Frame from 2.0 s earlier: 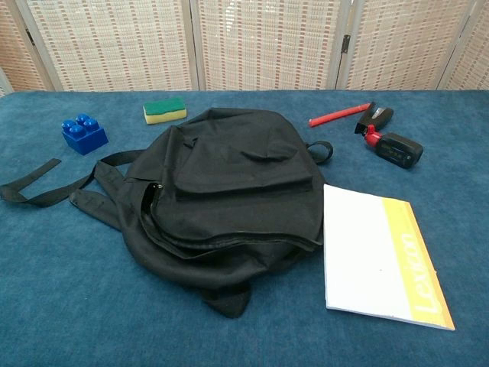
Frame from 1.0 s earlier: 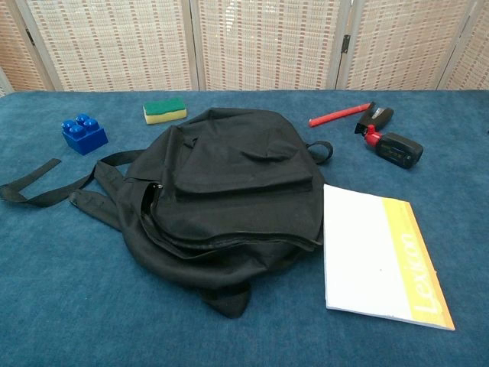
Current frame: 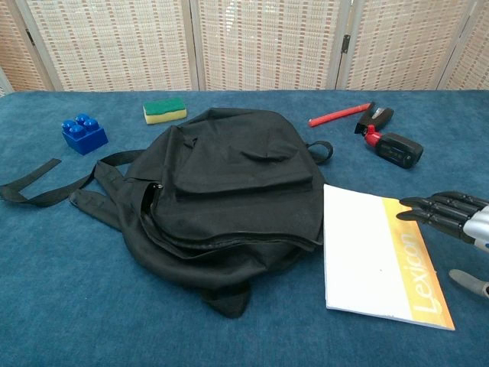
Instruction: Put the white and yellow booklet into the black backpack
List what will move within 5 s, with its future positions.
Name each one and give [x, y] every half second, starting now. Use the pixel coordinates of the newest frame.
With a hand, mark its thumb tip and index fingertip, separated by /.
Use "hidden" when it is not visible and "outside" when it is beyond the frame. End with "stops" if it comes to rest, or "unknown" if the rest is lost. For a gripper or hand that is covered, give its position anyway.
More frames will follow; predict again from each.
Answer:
white and yellow booklet: [380, 258] [380, 258] [374, 253] [355, 242] [343, 228] [343, 232] [344, 236] [351, 227] [379, 193] [431, 105] [461, 35]
black backpack: [221, 198] [221, 198] [220, 198] [216, 196] [208, 192] stops
left robot hand: outside outside outside outside outside outside outside outside outside [16, 165]/[39, 100] [94, 195]/[150, 135]
right robot hand: [450, 273]/[397, 216] [439, 275]/[386, 221] [432, 267]/[377, 214] [410, 257]/[360, 205] [386, 241]/[328, 186] [374, 242]/[319, 189] [374, 239]/[338, 206] [382, 228]/[367, 212] [416, 193]/[406, 180] [462, 122]/[453, 110] outside

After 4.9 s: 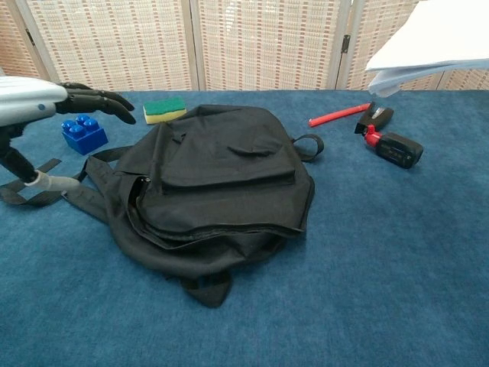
white and yellow booklet: [458, 34] [473, 40] [477, 45] [479, 46] [482, 37] [464, 37] [398, 98] [299, 164] [220, 174] [205, 180] [212, 191]
black backpack: [209, 192] [209, 192] [209, 192] [209, 192] [212, 193] [213, 186] [214, 179] [214, 176] stops
left robot hand: [78, 184]/[134, 122] [159, 239]/[213, 185] [168, 232]/[201, 197] [184, 221]/[188, 206] [202, 197]/[198, 187] [211, 130]/[205, 119] [213, 93]/[207, 82] [211, 88]/[205, 77] [207, 89]/[201, 79] [204, 89]/[199, 78] [202, 86]/[197, 76]
right robot hand: outside outside outside outside outside outside outside [353, 161]/[336, 143] [266, 174]/[255, 158] [238, 179]/[231, 166] [242, 186]/[236, 177]

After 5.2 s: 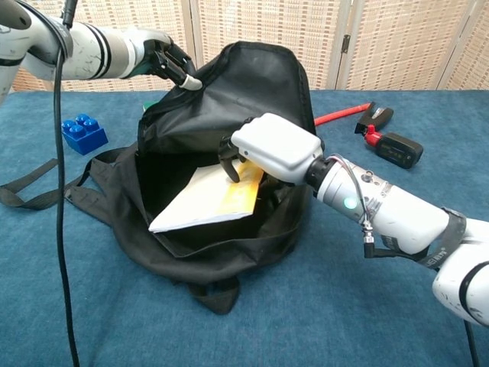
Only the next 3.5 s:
white and yellow booklet: [214, 195] [218, 194] [226, 193] [231, 194] stops
black backpack: [212, 173] [212, 172] [212, 173] [212, 174] [211, 171] [208, 167] [211, 194] [211, 194]
left robot hand: [201, 85]/[196, 75] [199, 84]/[193, 74] [199, 89]/[194, 78] [202, 94]/[197, 82] [189, 93]/[185, 80] [161, 93]/[162, 71] [153, 122]/[167, 70] [134, 103]/[143, 50]
right robot hand: [244, 189]/[237, 181] [248, 190]/[242, 183] [258, 189]/[205, 141] [303, 179]/[246, 117] [373, 176]/[313, 99] [431, 202]/[362, 119] [443, 238]/[368, 159] [474, 202]/[408, 114]

